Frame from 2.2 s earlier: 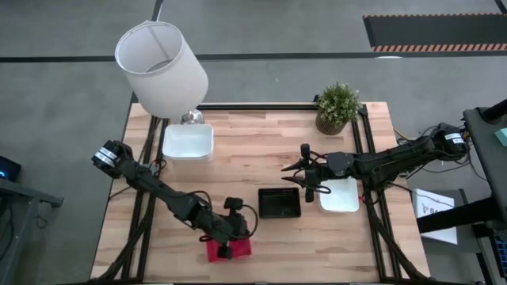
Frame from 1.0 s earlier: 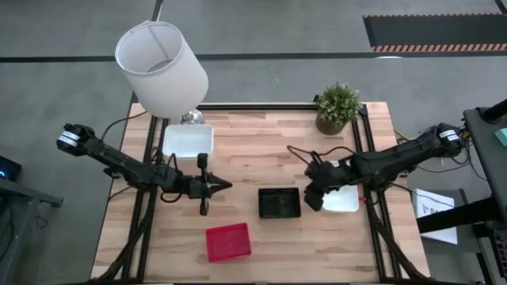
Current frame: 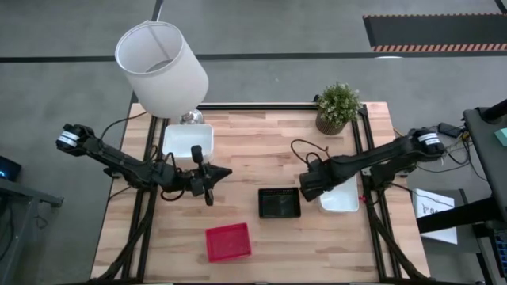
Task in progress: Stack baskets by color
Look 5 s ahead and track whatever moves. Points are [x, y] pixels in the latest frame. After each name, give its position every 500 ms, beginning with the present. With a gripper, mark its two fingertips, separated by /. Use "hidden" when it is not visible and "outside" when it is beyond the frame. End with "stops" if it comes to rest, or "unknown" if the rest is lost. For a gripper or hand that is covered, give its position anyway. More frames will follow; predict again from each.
white plastic basket: [338, 188] [341, 180] [339, 168] [287, 153] [249, 151] stops
robot's left gripper: [232, 171]/[232, 171] [231, 171]/[231, 171] [231, 172]/[231, 172] [225, 166]/[225, 166] [224, 168]/[224, 168] [223, 169]/[223, 169] [218, 170]/[218, 175] [223, 170]/[225, 181] [223, 158]/[226, 163] [221, 158]/[224, 164] [222, 175]/[223, 182]
robot's right gripper: [317, 189]/[322, 187] [319, 188]/[319, 188] [317, 179]/[317, 179] [272, 168]/[272, 168] [248, 169]/[248, 169] [248, 170]/[248, 170] [253, 170]/[253, 170] [252, 172]/[252, 172] [251, 168]/[251, 168] stops

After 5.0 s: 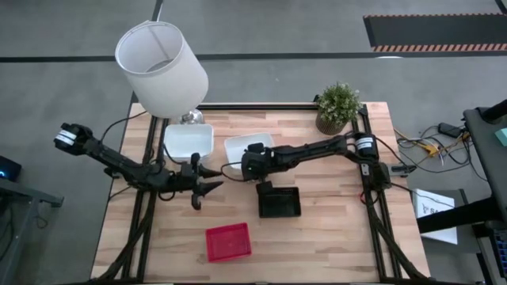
white plastic basket: [250, 152] [248, 153] [248, 153] [248, 153] [248, 153] [235, 149] [213, 144] [191, 138] [181, 133] [184, 136] [184, 137]
robot's left gripper: [222, 175]/[223, 182] [222, 174]/[223, 181] [234, 174]/[236, 181] [248, 168]/[250, 175] [254, 164]/[255, 170] [254, 167]/[254, 167] [236, 170]/[236, 170] [194, 155]/[194, 155] [187, 151]/[187, 151] stops
robot's right gripper: [251, 171]/[251, 169] [252, 169]/[251, 165] [267, 170]/[267, 166] [278, 173]/[278, 169] [282, 172]/[282, 169] stops

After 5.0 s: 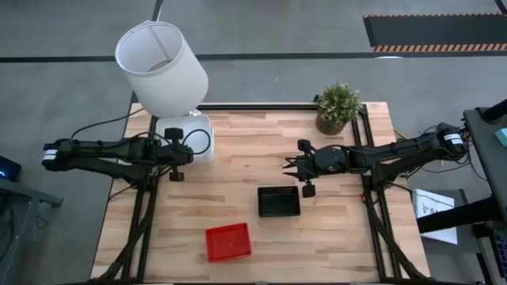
robot's left gripper: [190, 153]/[190, 153] [189, 150]/[189, 153] [202, 142]/[203, 147] [203, 141]/[205, 145] [198, 141]/[202, 149] [205, 144]/[206, 147] [205, 146]/[205, 147] [204, 153]/[204, 153] [205, 151]/[206, 156] [202, 147]/[204, 152] [203, 153]/[205, 158]

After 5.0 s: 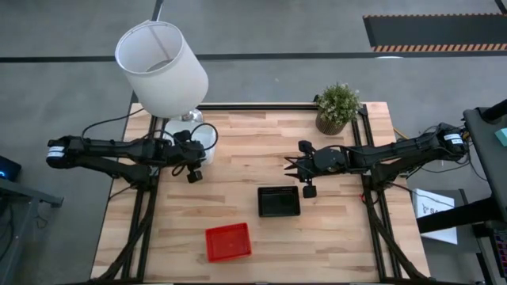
robot's left gripper: [203, 153]/[205, 157] [220, 169]/[220, 175] [211, 177]/[210, 183] [206, 174]/[205, 180] stops
robot's right gripper: [284, 174]/[284, 170] [283, 179]/[282, 176] [295, 169]/[294, 165] [310, 166]/[310, 163] [317, 166]/[317, 163] [321, 164]/[322, 161] [321, 165]/[321, 162] [318, 169]/[318, 166] stops

